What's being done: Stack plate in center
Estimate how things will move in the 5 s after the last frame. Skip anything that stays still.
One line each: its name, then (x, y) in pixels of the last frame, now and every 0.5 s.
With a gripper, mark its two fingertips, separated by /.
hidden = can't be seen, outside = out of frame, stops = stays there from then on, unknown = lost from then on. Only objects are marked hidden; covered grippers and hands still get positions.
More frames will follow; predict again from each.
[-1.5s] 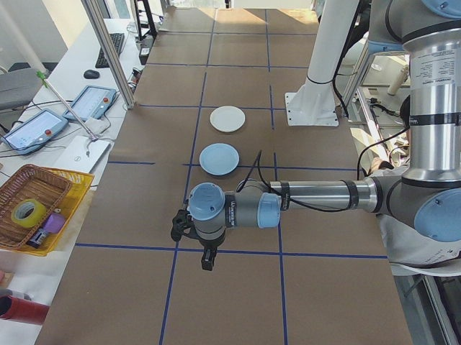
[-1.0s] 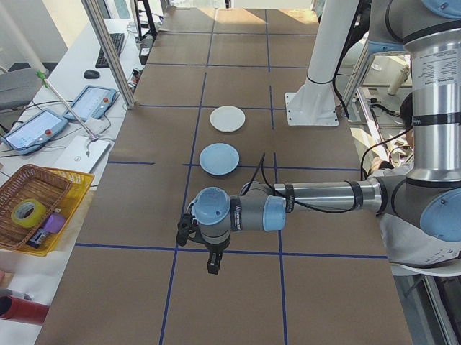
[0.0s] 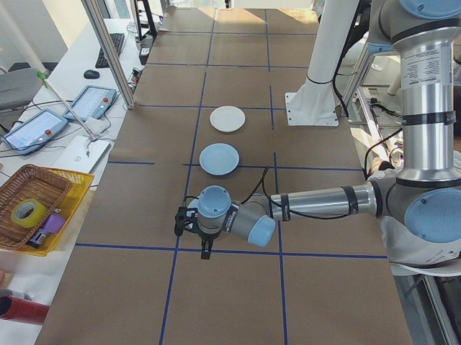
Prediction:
light blue plate: (210, 211) (210, 211) (210, 211) (210, 211) (212, 203) (216, 193) (217, 180) (217, 167) (218, 155) stops
robot gripper: (205, 259)/(206, 254) (205, 255)/(206, 248) (205, 250)/(205, 241) (206, 248)/(207, 240) (208, 235)/(209, 228) (209, 218)/(210, 214) (212, 203)/(213, 199) (214, 188)/(215, 184) (217, 174)/(218, 170) (220, 168)/(221, 162) (225, 158)/(226, 151)

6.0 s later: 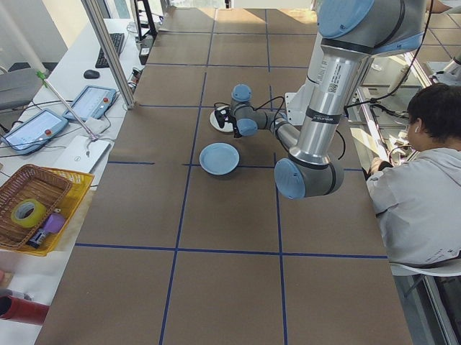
white plate: (228, 119) (227, 118) (227, 118) (226, 121) (223, 130) (220, 139) (218, 148) (219, 153) (220, 157) stops
robot gripper: (236, 137)/(236, 130) (236, 135)/(236, 130) (236, 133)/(236, 130) (233, 135)/(233, 132) (224, 145)/(225, 142) (216, 155)/(216, 152) (210, 165)/(211, 161) (212, 173)/(213, 168) (211, 185)/(212, 179) (206, 205)/(207, 199) (201, 225)/(202, 219)

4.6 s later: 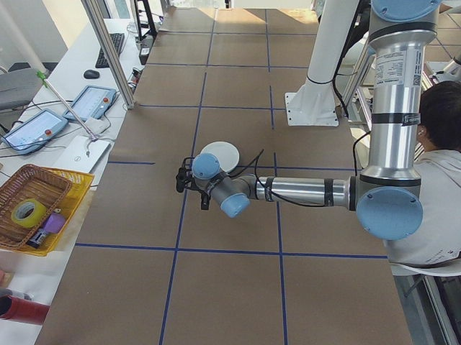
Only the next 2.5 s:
robot gripper: (205, 210)/(205, 203) (199, 229)/(201, 224) (194, 249)/(196, 244) (190, 263)/(193, 258) stops

